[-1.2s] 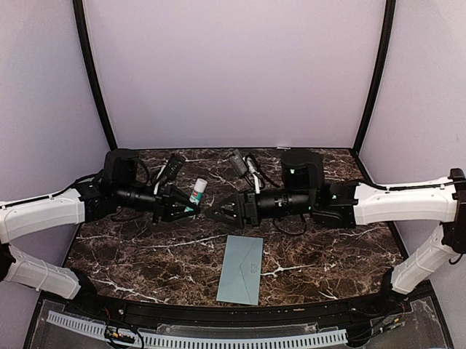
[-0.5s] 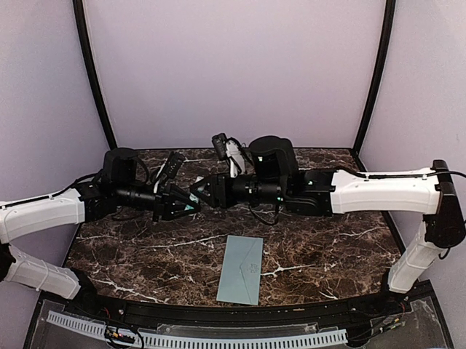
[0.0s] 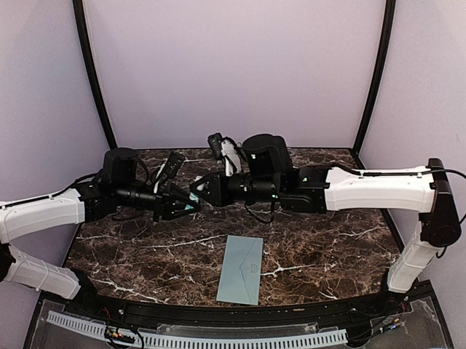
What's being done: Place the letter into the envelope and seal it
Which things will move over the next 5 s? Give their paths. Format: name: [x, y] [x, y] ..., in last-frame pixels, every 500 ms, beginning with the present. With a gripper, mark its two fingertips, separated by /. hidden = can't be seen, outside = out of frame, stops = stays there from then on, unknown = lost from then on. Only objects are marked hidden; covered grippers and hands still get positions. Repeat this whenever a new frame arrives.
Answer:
white and green glue stick: [195, 194] [207, 192] hidden hidden hidden hidden hidden [208, 222] stops
robot's left gripper: [199, 204]/[200, 208] [188, 190]/[192, 203] [132, 157]/[149, 160] [128, 158]/[145, 161] [129, 159]/[146, 162] [129, 160]/[147, 162] [130, 160]/[147, 162] [134, 165]/[152, 163] [111, 182]/[127, 175] [101, 195]/[120, 191] [97, 187]/[116, 184]
robot's right gripper: [191, 188]/[197, 187] [204, 185]/[210, 182] [208, 201]/[213, 198] [205, 215]/[211, 212] [203, 215]/[208, 212] [202, 219]/[210, 214] [197, 222]/[214, 211] [196, 193]/[225, 179] [293, 170]/[318, 170] [348, 180]/[371, 184] [357, 187]/[382, 189]

